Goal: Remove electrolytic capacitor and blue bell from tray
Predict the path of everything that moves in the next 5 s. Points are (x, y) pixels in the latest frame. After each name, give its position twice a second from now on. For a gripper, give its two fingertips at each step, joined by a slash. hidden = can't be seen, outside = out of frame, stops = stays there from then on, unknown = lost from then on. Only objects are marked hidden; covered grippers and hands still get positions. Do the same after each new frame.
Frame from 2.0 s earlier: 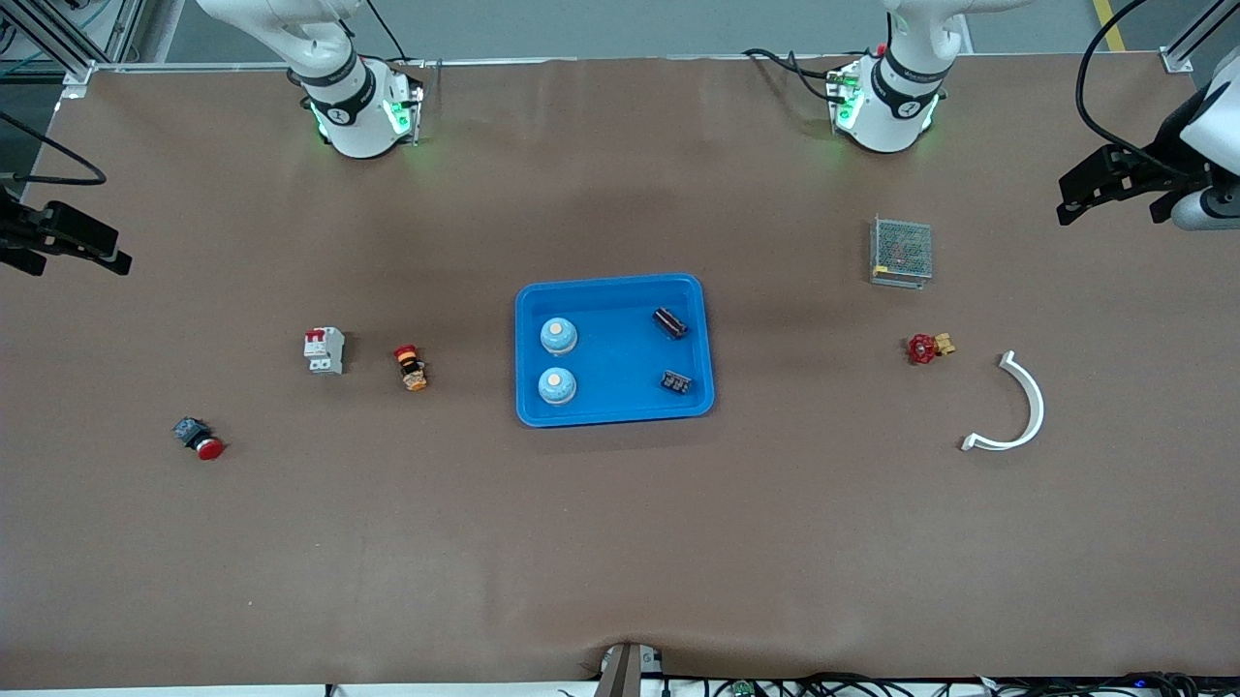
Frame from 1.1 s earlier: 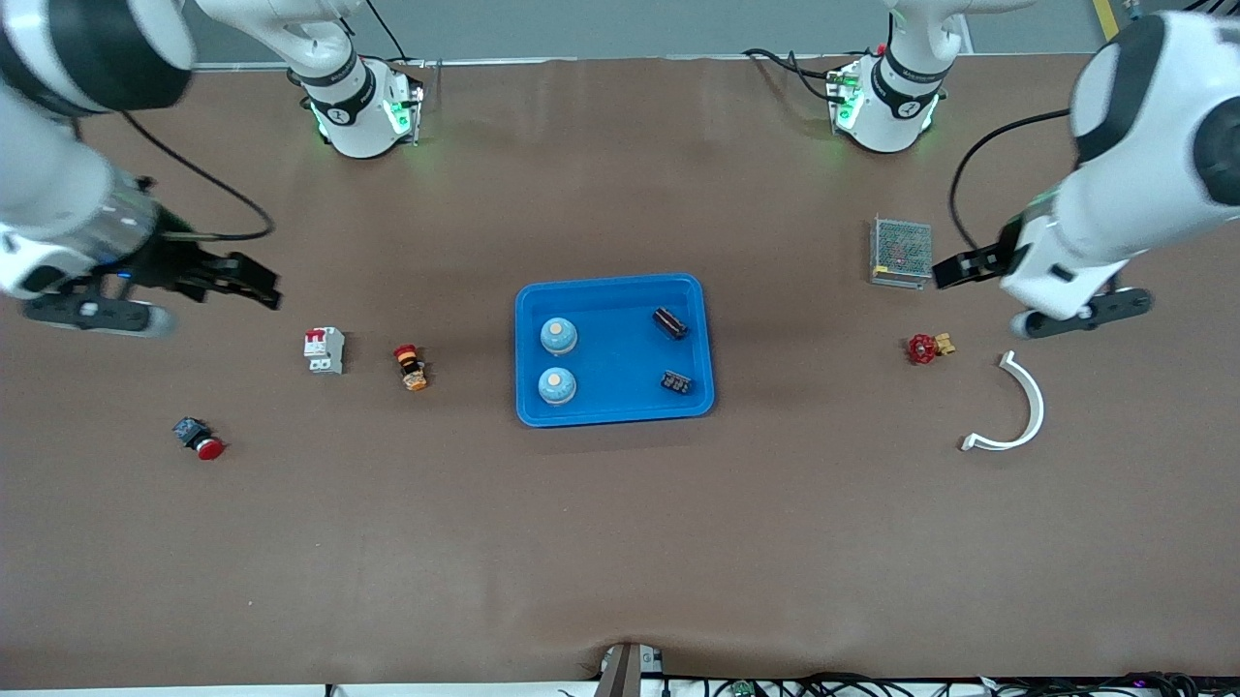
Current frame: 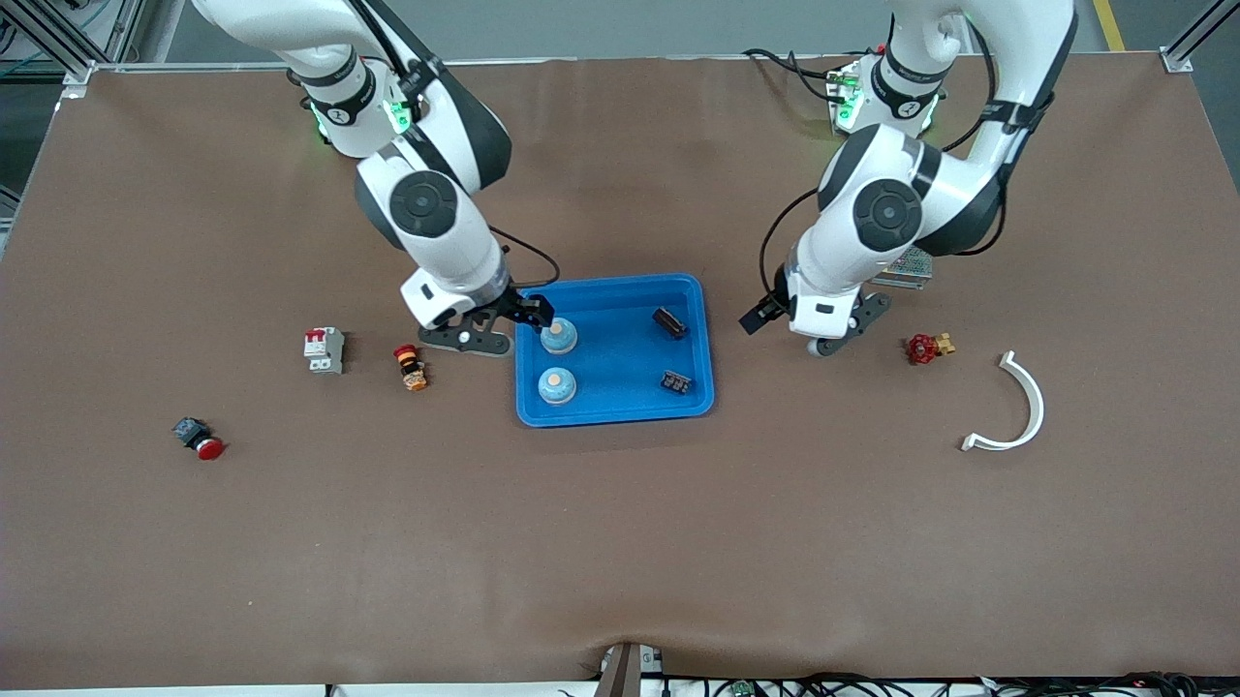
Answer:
light blue bell: (558, 335) (558, 335) (558, 335) (558, 335) (558, 336) (551, 344) (532, 359) (452, 395) (382, 412) (361, 414) (355, 417)
dark brown cylindrical capacitor: (670, 323) (670, 323) (670, 323) (670, 323) (671, 324) (680, 335) (705, 347) (795, 350) (866, 339) (897, 334) (890, 330)
robot's left gripper: (753, 324)/(794, 292) (702, 330)/(731, 302) (677, 339)/(697, 314) (661, 340)/(678, 319) (665, 335)/(675, 324) (663, 341)/(673, 329) (711, 349)/(722, 336) (812, 350)/(826, 338) (879, 332)/(895, 322) (899, 333)/(914, 324) (892, 330)/(907, 321)
robot's right gripper: (482, 319)/(536, 326) (514, 332)/(565, 339) (531, 329)/(580, 335) (539, 329)/(587, 336) (542, 334)/(580, 340) (545, 340)/(577, 346) (518, 356)/(551, 363) (413, 404)/(448, 408) (359, 412)/(394, 414) (338, 416)/(371, 415) (340, 419)/(373, 417)

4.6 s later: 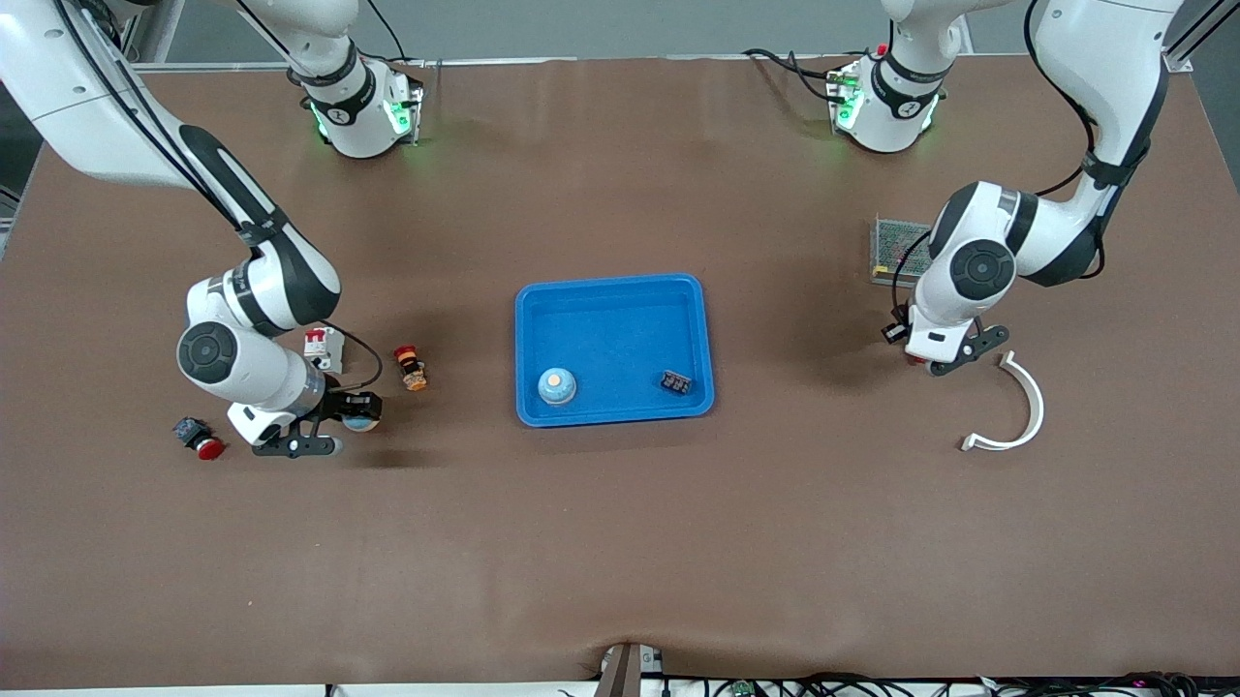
robot's left gripper: (902, 332)/(917, 324) (889, 330)/(903, 322) (880, 333)/(900, 322) (859, 348)/(903, 325) (822, 365)/(866, 337) (742, 379)/(779, 343) (690, 387)/(721, 347) (679, 391)/(702, 355) (669, 394)/(687, 365) (667, 386)/(678, 369) (668, 389)/(676, 374)
robot's right gripper: (343, 416)/(375, 415) (338, 421)/(371, 419) (328, 434)/(362, 433) (332, 439)/(365, 438) (318, 441)/(368, 440) (372, 422)/(422, 434) (462, 392)/(511, 404) (521, 365)/(570, 377) (525, 372)/(573, 384) (525, 376)/(572, 387) (532, 379)/(580, 391)

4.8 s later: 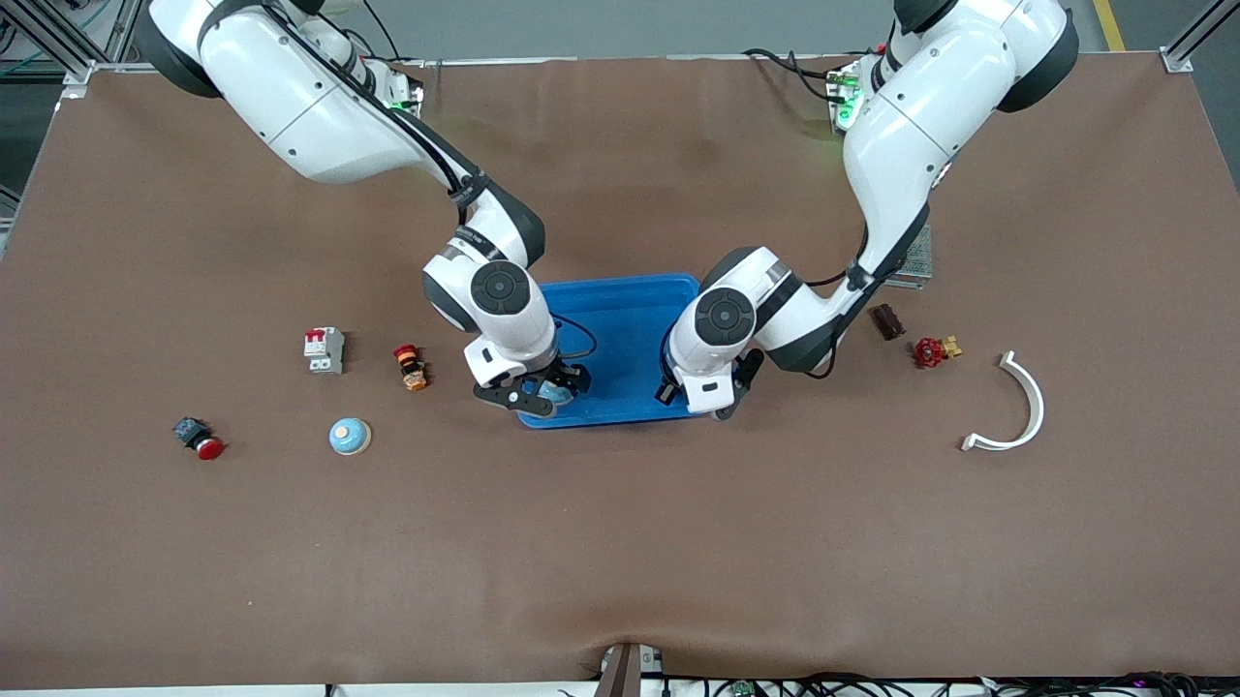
light blue bell: (556, 385) (559, 387) (560, 387) (562, 386) (550, 389) (455, 423) (361, 458) (309, 467) (288, 458) (266, 449) (266, 444)
black capacitor with grey stripe: (676, 383) (679, 392) (715, 402) (804, 412) (890, 412) (912, 411) (934, 409) (944, 406) stops
robot's left gripper: (668, 386)/(677, 372) (673, 396)/(682, 380) (709, 403)/(717, 387) (805, 407)/(814, 391) (891, 404)/(901, 389) (944, 397)/(956, 383) (940, 401)/(956, 382) (940, 428)/(974, 389) (962, 440)/(1006, 405) (992, 428)/(1048, 397) (1008, 403)/(1075, 380)
robot's right gripper: (527, 378)/(575, 390) (536, 378)/(583, 391) (540, 379)/(580, 390) (546, 383)/(577, 392) (559, 368)/(591, 378) (485, 414)/(519, 422) (358, 459)/(395, 464) (234, 471)/(272, 473) (229, 467)/(264, 466) (247, 448)/(280, 448) (251, 437)/(283, 437)

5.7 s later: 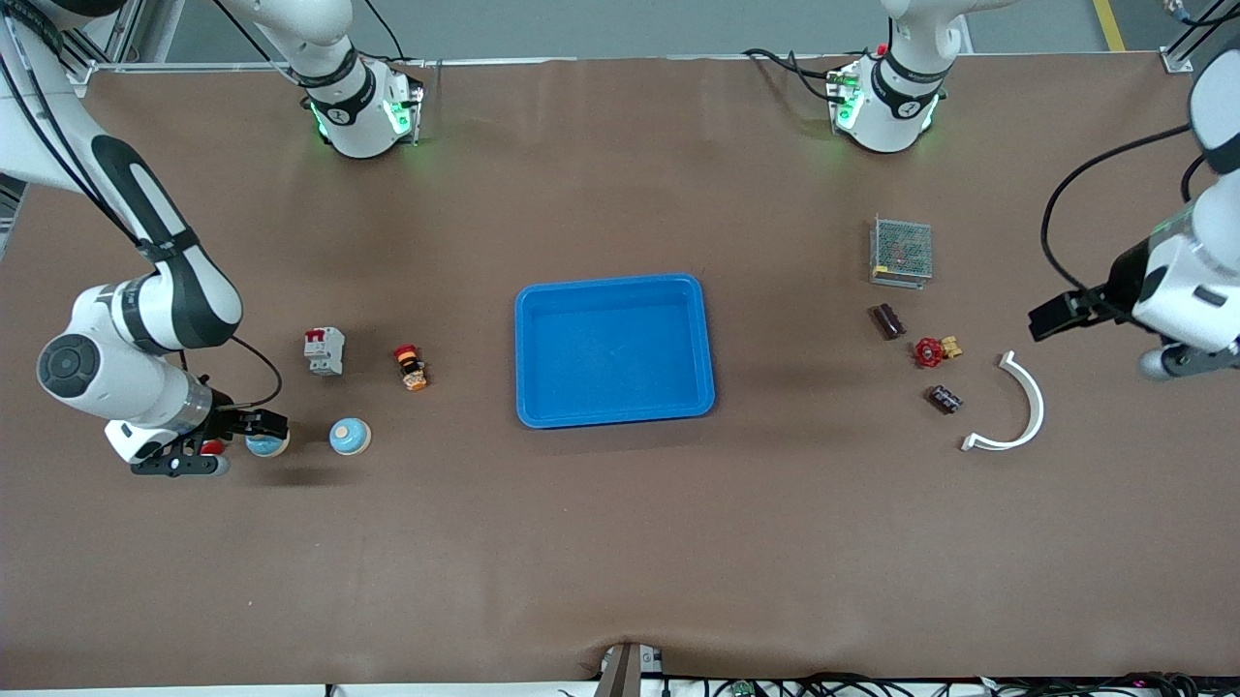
robot's left gripper: (1037, 336)/(1110, 319) (1076, 286)/(1157, 280) (1064, 262)/(1145, 258) (1060, 260)/(1142, 256) (1063, 259)/(1147, 256) (1063, 256)/(1146, 253) (1060, 258)/(1143, 255) (1055, 262)/(1136, 259) (1051, 261)/(1132, 259) (1037, 260)/(1118, 259) (1037, 257)/(1121, 257)
robot's right gripper: (233, 435)/(283, 434) (186, 421)/(244, 419) (160, 392)/(223, 393) (144, 367)/(208, 370) (163, 358)/(228, 363) (171, 360)/(237, 368) (133, 348)/(197, 356) (145, 346)/(210, 353) (158, 347)/(229, 354) (129, 367)/(205, 374) (106, 362)/(181, 368)

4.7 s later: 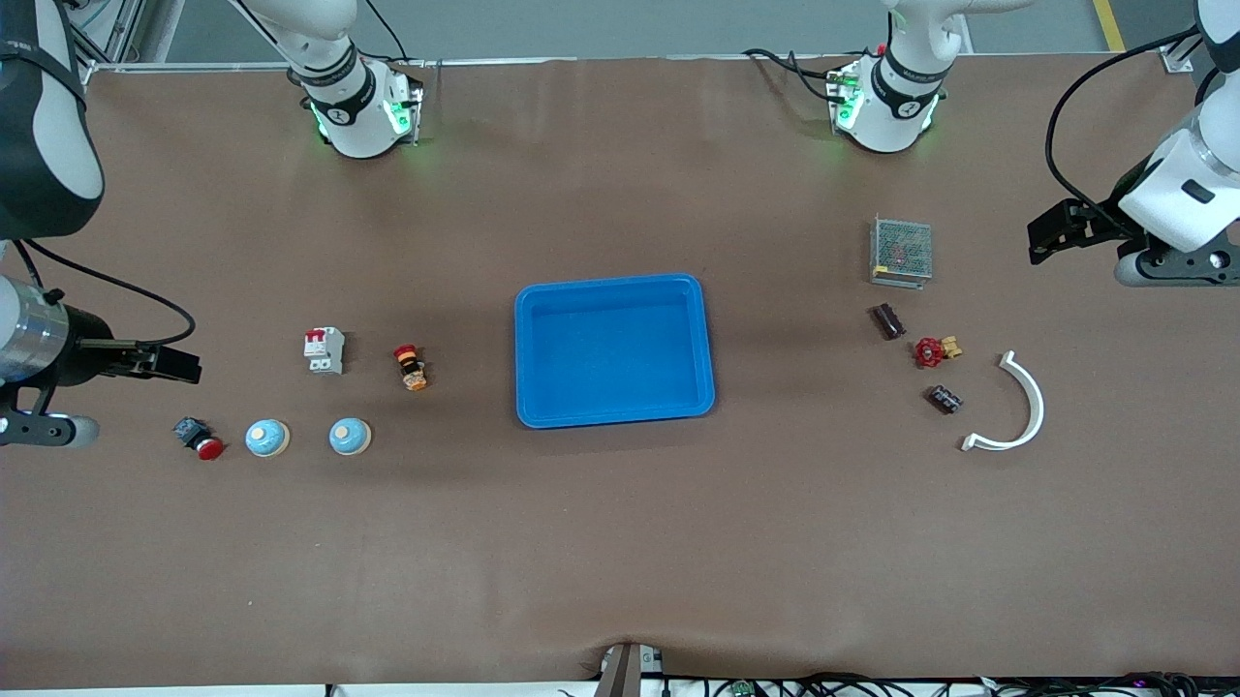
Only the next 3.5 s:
robot's right gripper: (120, 368)/(195, 375) (81, 354)/(158, 360) (41, 302)/(125, 308) (32, 268)/(116, 276) (33, 241)/(116, 249) (36, 244)/(118, 252) (64, 247)/(136, 251) (73, 253)/(144, 257)

